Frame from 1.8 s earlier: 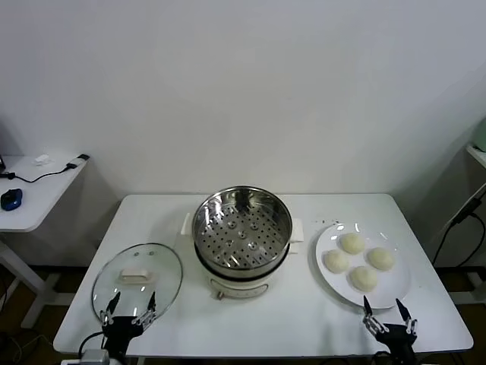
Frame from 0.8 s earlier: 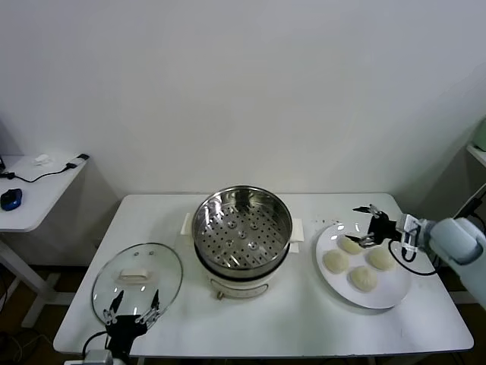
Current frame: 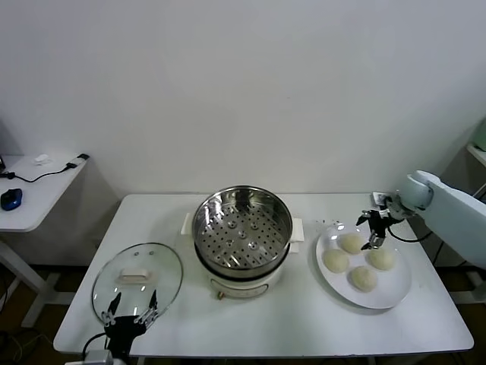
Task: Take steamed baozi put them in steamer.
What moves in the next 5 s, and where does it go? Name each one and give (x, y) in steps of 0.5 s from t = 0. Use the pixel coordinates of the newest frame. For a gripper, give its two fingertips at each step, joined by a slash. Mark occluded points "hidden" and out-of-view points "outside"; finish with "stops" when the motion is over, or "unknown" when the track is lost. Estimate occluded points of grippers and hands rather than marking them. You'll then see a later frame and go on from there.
white baozi: (352, 243) (350, 243) (349, 243) (312, 230) (276, 217) (245, 207) (241, 211) stops
robot's right gripper: (356, 229)/(360, 252) (353, 232)/(358, 254) (351, 232)/(355, 250) (324, 183)/(333, 202) (249, 193)/(270, 207) (235, 206)/(257, 212) (232, 209)/(254, 214) (234, 197)/(260, 206) (307, 182)/(326, 204) (339, 227)/(349, 253) (338, 245)/(345, 270)

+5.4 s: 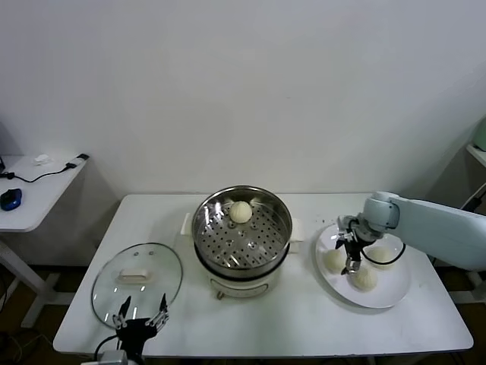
white baozi: (336, 261) (325, 232) (314, 204) (274, 210) (227, 224) (217, 229) stops
robot's left gripper: (129, 294)/(163, 291) (130, 296)/(164, 293) (135, 293)/(169, 291) (139, 292)/(173, 291) (139, 293)/(173, 292) (138, 293)/(172, 292) (136, 292)/(171, 291) (136, 291)/(171, 289) (134, 293)/(168, 291) stops
robot's right gripper: (337, 251)/(341, 276) (337, 246)/(340, 267) (312, 190)/(315, 213) (247, 194)/(248, 218) (224, 216)/(225, 239) (219, 219)/(220, 244) (238, 197)/(242, 225) (331, 210)/(340, 239) (367, 251)/(375, 280) (368, 264)/(373, 292) (364, 267)/(368, 291)

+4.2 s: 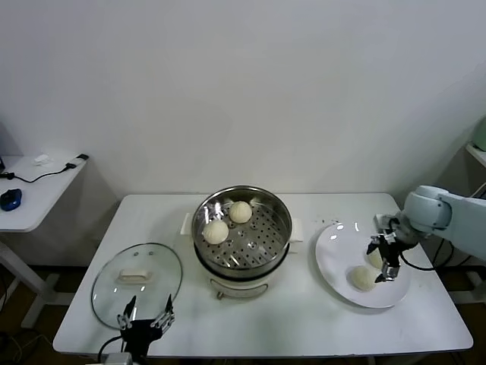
white baozi: (364, 278) (364, 273) (364, 268) (352, 253) (294, 198) (254, 236) (241, 255) stops
robot's right gripper: (370, 258)/(377, 287) (366, 264)/(371, 291) (364, 268)/(367, 290) (351, 230)/(359, 251) (277, 197)/(296, 214) (241, 237)/(266, 245) (229, 255)/(254, 260) (226, 241)/(257, 249) (311, 194)/(339, 213) (372, 220)/(389, 246) (385, 240)/(395, 266)

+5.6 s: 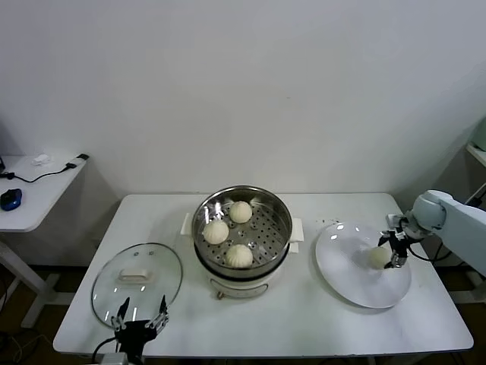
white baozi: (380, 258) (344, 231) (307, 205) (274, 203) (268, 225) (266, 231) stops
robot's left gripper: (128, 296)/(163, 293) (131, 295)/(166, 293) (133, 293)/(168, 291) (134, 295)/(169, 292) (134, 294)/(169, 292) (134, 295)/(169, 293) (132, 291)/(167, 289) (123, 282)/(158, 279) (120, 276)/(155, 275) (107, 266)/(144, 268) (96, 270)/(122, 280)
robot's right gripper: (380, 247)/(386, 270) (378, 238)/(382, 255) (325, 181)/(328, 199) (275, 201)/(277, 220) (272, 221)/(273, 240) (269, 220)/(270, 245) (266, 199)/(266, 227) (304, 146)/(286, 168) (360, 169)/(333, 179) (393, 263)/(363, 263) (394, 286)/(363, 284)

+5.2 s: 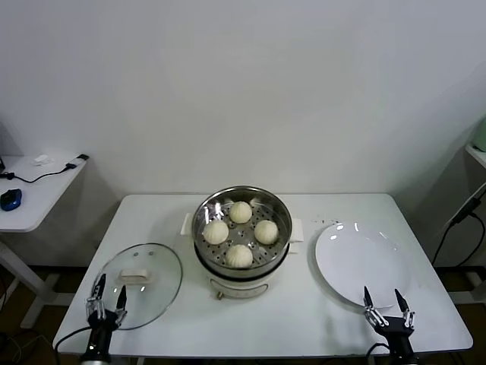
glass lid with white handle: (137, 286) (137, 286) (137, 286) (137, 284) (133, 280) (118, 255) (134, 228) (180, 225) (210, 226) (239, 227) (243, 228)
robot's left gripper: (105, 273)/(126, 284) (116, 271)/(130, 284) (122, 260)/(132, 273) (127, 263)/(130, 269) (127, 263)/(128, 264) (97, 236)/(98, 238) (117, 198)/(118, 200) (179, 198)/(180, 200) (218, 198)/(219, 200) (237, 199)/(237, 201) (237, 202)/(237, 204)
robot's right gripper: (393, 291)/(362, 288) (392, 299)/(361, 295) (391, 304)/(359, 301) (388, 306)/(357, 303) (387, 305)/(356, 302) (389, 304)/(357, 301) (387, 302)/(355, 300) (387, 304)/(355, 301) (389, 305)/(357, 303) (394, 308)/(361, 305) (395, 308)/(362, 305)

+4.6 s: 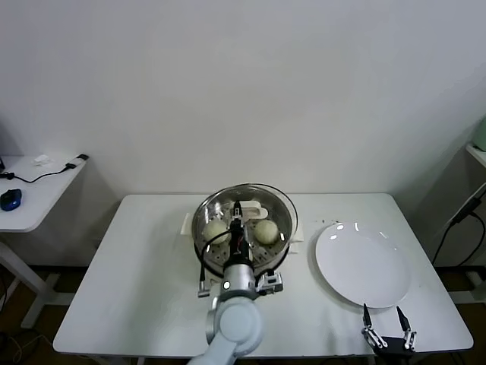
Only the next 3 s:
robot's left gripper: (238, 200)/(239, 201) (236, 203)/(237, 205) (236, 204)/(236, 207) (236, 199)/(240, 216) (212, 192)/(238, 212) (152, 223)/(186, 232) (139, 264)/(170, 268)
robot's right gripper: (394, 308)/(361, 305) (395, 307)/(362, 304) (394, 307)/(360, 304) (392, 306)/(359, 304) (392, 303)/(359, 301) (390, 300)/(357, 298) (387, 300)/(355, 298)

